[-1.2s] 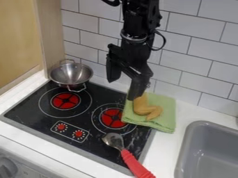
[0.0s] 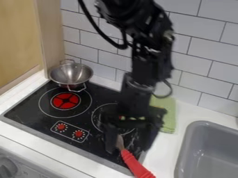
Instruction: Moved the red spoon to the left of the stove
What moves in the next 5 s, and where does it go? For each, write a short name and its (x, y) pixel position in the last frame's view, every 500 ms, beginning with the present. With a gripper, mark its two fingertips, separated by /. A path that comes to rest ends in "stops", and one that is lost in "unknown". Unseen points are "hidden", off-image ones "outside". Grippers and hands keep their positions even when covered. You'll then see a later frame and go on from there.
red-handled spoon: (129, 158) (129, 158) (129, 159) (129, 160) (116, 156) (86, 144) (55, 132) (30, 122) (26, 121) (22, 121) (22, 120)
black robot gripper: (110, 153)/(146, 150) (111, 161)/(145, 154) (115, 164)/(142, 158) (120, 167)/(140, 160) (110, 163)/(125, 157) (79, 151)/(93, 145) (47, 139)/(62, 133) (21, 129)/(36, 123) (14, 128)/(36, 122) (8, 128)/(36, 122) (19, 113)/(50, 114)

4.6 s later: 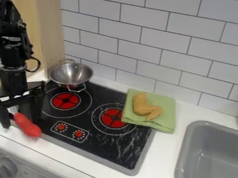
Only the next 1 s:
black robot gripper: (6, 127)/(36, 122) (22, 110)/(54, 112) (38, 92)/(71, 102)

